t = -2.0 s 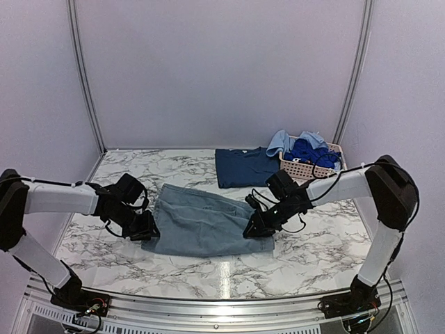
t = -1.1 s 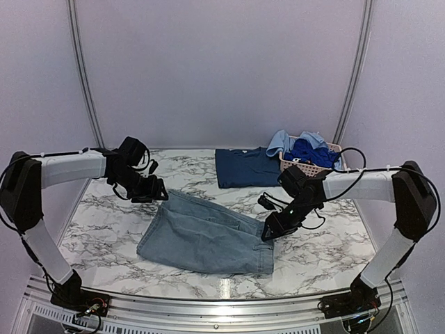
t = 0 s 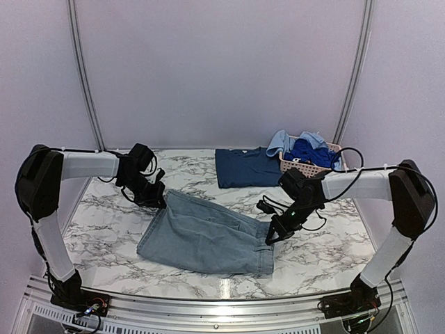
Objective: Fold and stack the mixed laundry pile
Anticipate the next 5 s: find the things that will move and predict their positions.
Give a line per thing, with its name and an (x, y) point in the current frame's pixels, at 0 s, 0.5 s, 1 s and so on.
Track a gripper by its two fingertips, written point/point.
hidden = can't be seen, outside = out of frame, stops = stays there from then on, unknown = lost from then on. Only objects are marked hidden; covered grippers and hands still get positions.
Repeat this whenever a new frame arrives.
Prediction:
light blue denim garment: (205, 236) (206, 230) (207, 220) (207, 222) (207, 222) (207, 222) (207, 223) (204, 224) (199, 227) (193, 233) (192, 232)
robot's left gripper: (165, 206)/(165, 206) (155, 191)/(155, 191) (164, 175)/(164, 175) (170, 185)/(170, 185) (153, 181)/(172, 177) (194, 220)/(213, 210) (183, 234)/(197, 219) (156, 224)/(171, 210) (172, 192)/(188, 186) (183, 194)/(195, 192) (167, 189)/(184, 188)
robot's right gripper: (267, 242)/(267, 242) (271, 231)/(271, 231) (273, 213)/(273, 213) (270, 221)/(270, 221) (268, 206)/(279, 204) (230, 228)/(239, 232) (235, 245)/(244, 250) (241, 233)/(250, 237) (247, 228)/(253, 228) (232, 260)/(238, 259) (215, 229)/(221, 229)

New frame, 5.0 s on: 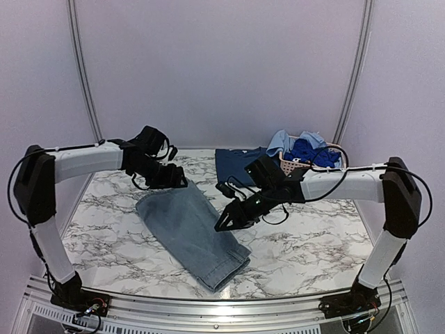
light blue denim garment: (192, 232) (197, 229) (193, 221) (193, 221) (193, 221) (193, 219) (192, 217) (191, 216) (193, 220) (198, 234) (203, 246)
robot's left gripper: (170, 187)/(186, 186) (158, 211)/(172, 209) (153, 186)/(174, 185) (152, 216)/(174, 227) (167, 235)/(186, 258) (185, 244)/(201, 273) (187, 244)/(203, 271) (192, 257)/(192, 257) (189, 265)/(189, 266) (191, 271)/(191, 271) (186, 252)/(186, 252)
robot's right gripper: (216, 230)/(222, 230) (221, 253)/(226, 253) (222, 237)/(232, 239) (226, 252)/(238, 259) (225, 255)/(225, 255) (217, 241)/(217, 241) (213, 233)/(213, 233) (217, 235)/(220, 240) (222, 195)/(230, 201) (187, 244)/(191, 245) (188, 272)/(193, 273)

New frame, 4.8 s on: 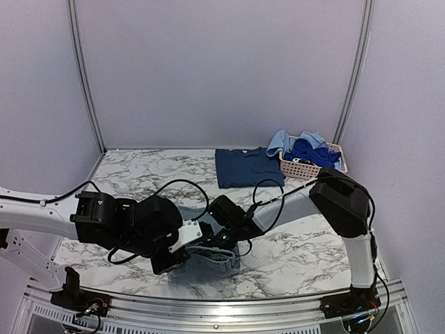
light blue denim garment: (202, 245) (204, 248) (203, 246) (202, 242) (202, 236) (202, 235) stops
robot's left gripper: (188, 255)/(188, 256) (189, 256)/(189, 256) (188, 239)/(188, 239) (187, 222)/(187, 222) (183, 214)/(185, 218) (150, 177)/(174, 183) (161, 213)/(177, 211) (174, 209)/(185, 206) (173, 216)/(184, 214) (162, 209)/(182, 204) (164, 212)/(181, 209)
robot's right gripper: (189, 272)/(193, 273) (194, 217)/(200, 218) (200, 210)/(207, 210) (200, 217)/(204, 217) (205, 202)/(211, 203) (231, 169)/(238, 171) (214, 212)/(222, 212) (214, 218)/(224, 217) (218, 217)/(220, 217) (221, 215)/(221, 215) (222, 219)/(222, 219)

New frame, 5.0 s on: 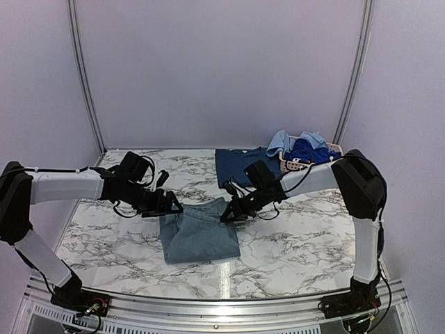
light blue denim garment: (200, 232) (199, 231) (198, 227) (198, 226) (197, 223) (196, 223) (189, 220) stops
robot's left gripper: (165, 213)/(182, 210) (176, 218)/(184, 216) (179, 216)/(180, 215) (181, 210)/(181, 210) (179, 209)/(180, 209) (178, 212)/(182, 212) (151, 165)/(172, 161) (178, 201)/(188, 197) (176, 206)/(187, 201) (177, 187)/(192, 199) (201, 236)/(205, 252)
robot's right gripper: (222, 219)/(222, 219) (216, 204)/(216, 204) (212, 211)/(218, 212) (225, 213)/(230, 214) (223, 218)/(227, 218) (228, 220)/(233, 219) (220, 199)/(225, 199) (199, 197)/(203, 197) (201, 208)/(208, 210) (232, 165)/(245, 166) (246, 209)/(258, 215)

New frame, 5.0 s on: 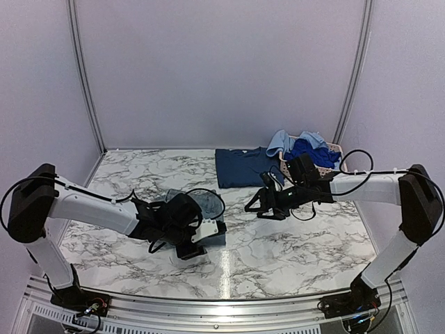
light blue denim garment: (188, 219) (193, 218) (193, 221) (193, 221) (193, 221) (193, 221) (194, 220) (195, 219) (198, 206) (218, 155) (246, 150)
robot's left gripper: (201, 236)/(205, 252) (211, 237)/(211, 237) (210, 234)/(210, 234) (208, 236)/(208, 236) (208, 235)/(208, 235) (180, 204)/(196, 213) (142, 237)/(163, 226) (160, 239)/(177, 228) (176, 219)/(176, 219) (203, 160)/(203, 160) (229, 155)/(229, 155)
robot's right gripper: (246, 209)/(258, 215) (237, 218)/(249, 229) (214, 216)/(225, 232) (215, 210)/(225, 229) (213, 221)/(221, 233) (212, 223)/(212, 223) (217, 223)/(217, 223) (218, 223)/(218, 223) (219, 214)/(219, 214) (232, 156)/(233, 156) (257, 149)/(258, 149)

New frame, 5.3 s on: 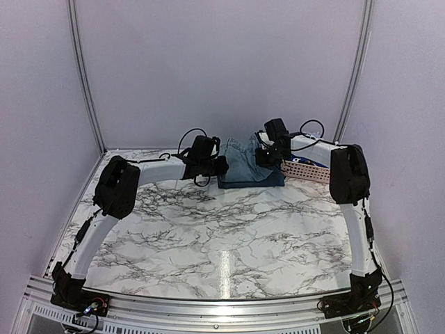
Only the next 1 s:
robot's left gripper: (226, 168)/(227, 168) (204, 150)/(224, 146) (153, 109)/(175, 99)
robot's right gripper: (257, 163)/(261, 162) (258, 133)/(280, 130) (273, 97)/(297, 98)

